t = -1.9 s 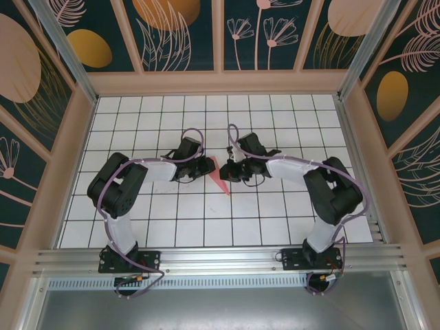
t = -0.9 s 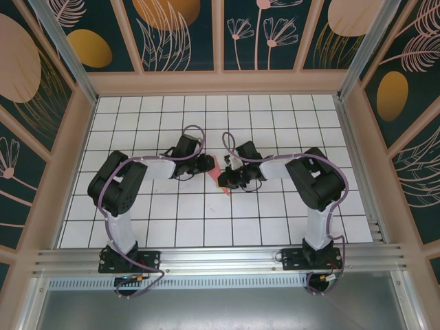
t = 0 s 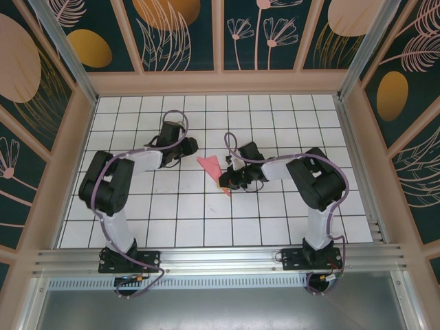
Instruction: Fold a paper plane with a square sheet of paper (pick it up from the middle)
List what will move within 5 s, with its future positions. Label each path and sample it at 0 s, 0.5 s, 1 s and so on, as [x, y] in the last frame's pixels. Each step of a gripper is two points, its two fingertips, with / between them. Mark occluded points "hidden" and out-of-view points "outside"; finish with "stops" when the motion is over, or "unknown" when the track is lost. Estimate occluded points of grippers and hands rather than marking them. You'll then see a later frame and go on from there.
pink folded paper plane: [214, 171] [214, 171] [214, 171] [214, 171] [214, 171] [215, 171] [216, 172] [216, 172] [216, 173] [220, 164] [226, 160]
robot's left gripper: [189, 147]/[195, 145] [213, 164]/[216, 163] [215, 174]/[217, 174] [215, 174]/[217, 173] [207, 166]/[210, 164] [181, 152]/[189, 148] [192, 157]/[206, 152] [210, 166]/[224, 162] [206, 170]/[212, 169] [209, 166]/[209, 166] [220, 158]/[220, 158]
robot's right gripper: [219, 186]/[220, 187] [219, 186]/[220, 187] [219, 187]/[220, 187] [220, 187]/[220, 187] [220, 187]/[221, 187] [218, 184]/[221, 186] [230, 154]/[242, 155] [254, 158]/[269, 162] [255, 158]/[271, 161] [256, 157]/[270, 161] [252, 156]/[266, 161]

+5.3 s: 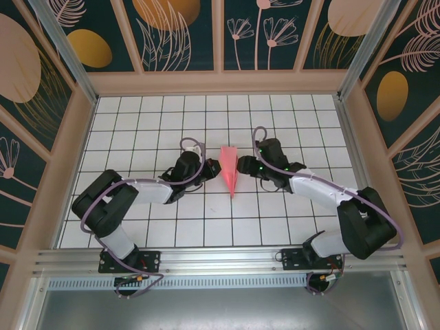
pink folded paper plane: [229, 168] [226, 175] [224, 177] [224, 177] [224, 177] [224, 177] [224, 177] [223, 177] [222, 174] [223, 144] [223, 130]
robot's left gripper: [220, 165]/[220, 165] [216, 174]/[216, 174] [215, 176]/[215, 176] [215, 175]/[215, 175] [215, 176]/[215, 176] [215, 176]/[215, 176] [214, 176]/[215, 176] [197, 172]/[203, 168] [182, 178]/[195, 169] [160, 174]/[180, 163] [157, 177]/[177, 166]
robot's right gripper: [240, 164]/[251, 166] [225, 174]/[236, 175] [225, 177]/[234, 177] [222, 176]/[230, 176] [222, 182]/[231, 182] [223, 184]/[231, 184] [227, 187]/[230, 186] [225, 184]/[228, 184] [225, 183]/[226, 183] [227, 141]/[227, 141] [224, 140]/[225, 140]

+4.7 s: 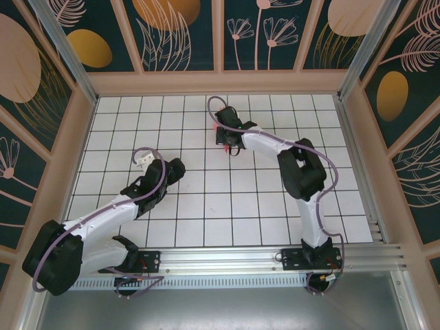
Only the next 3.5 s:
robot's left gripper: [157, 175]/[177, 163] [157, 178]/[177, 166] [150, 164]/[172, 153] [115, 157]/[139, 144] [99, 172]/[122, 159] [110, 159]/[135, 152] [113, 153]/[137, 147] [112, 153]/[136, 146]
robot's right gripper: [225, 136]/[226, 136] [223, 141]/[225, 141] [219, 123]/[234, 124] [280, 109]/[305, 118] [321, 144]/[343, 158] [305, 145]/[328, 153] [299, 146]/[322, 151] [298, 147]/[321, 151]

